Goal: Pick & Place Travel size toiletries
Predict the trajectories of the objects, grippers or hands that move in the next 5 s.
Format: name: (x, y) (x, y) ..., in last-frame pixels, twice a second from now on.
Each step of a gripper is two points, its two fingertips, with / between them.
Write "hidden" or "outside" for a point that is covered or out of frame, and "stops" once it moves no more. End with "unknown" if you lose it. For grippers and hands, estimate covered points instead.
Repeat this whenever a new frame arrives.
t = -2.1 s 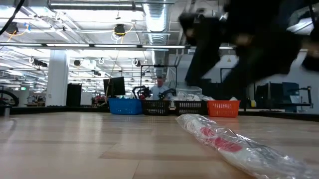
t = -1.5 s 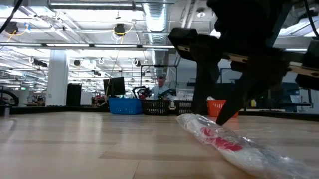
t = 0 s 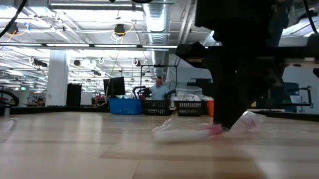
plastic-wrapped red and white toothbrush: (210, 129) (195, 47) (195, 32) (206, 62) (215, 89) (219, 96) (219, 92) (219, 95) (219, 98) stops
robot's right gripper: (225, 131)/(223, 130) (187, 20)/(187, 20) (200, 28)/(200, 28) (203, 59)/(203, 59) (213, 89)/(213, 89) (217, 91)/(217, 91) (220, 91)/(220, 91) (220, 92)/(222, 93) (216, 80)/(223, 85) (223, 62)/(223, 62) (249, 19)/(248, 19)

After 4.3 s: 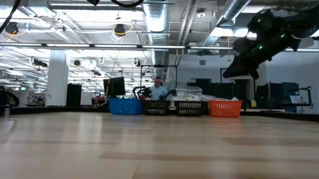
robot's left gripper: outside outside outside outside outside (196, 15)/(196, 15) outside (87, 10)/(87, 10) (79, 27)/(79, 27) (84, 41)/(84, 41) (85, 49)/(85, 49)
robot's right gripper: (222, 77)/(223, 78) (233, 34)/(233, 34) (269, 15)/(269, 16) (276, 10)/(276, 10) (263, 24)/(263, 24) (254, 35)/(254, 35) stops

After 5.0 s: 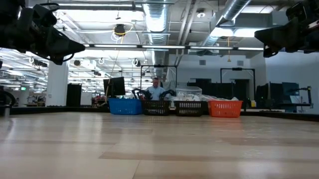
robot's left gripper: (85, 49)/(85, 49) (86, 55)/(86, 55) (86, 56)/(86, 56) (86, 55)/(86, 55) (86, 55)/(86, 55) stops

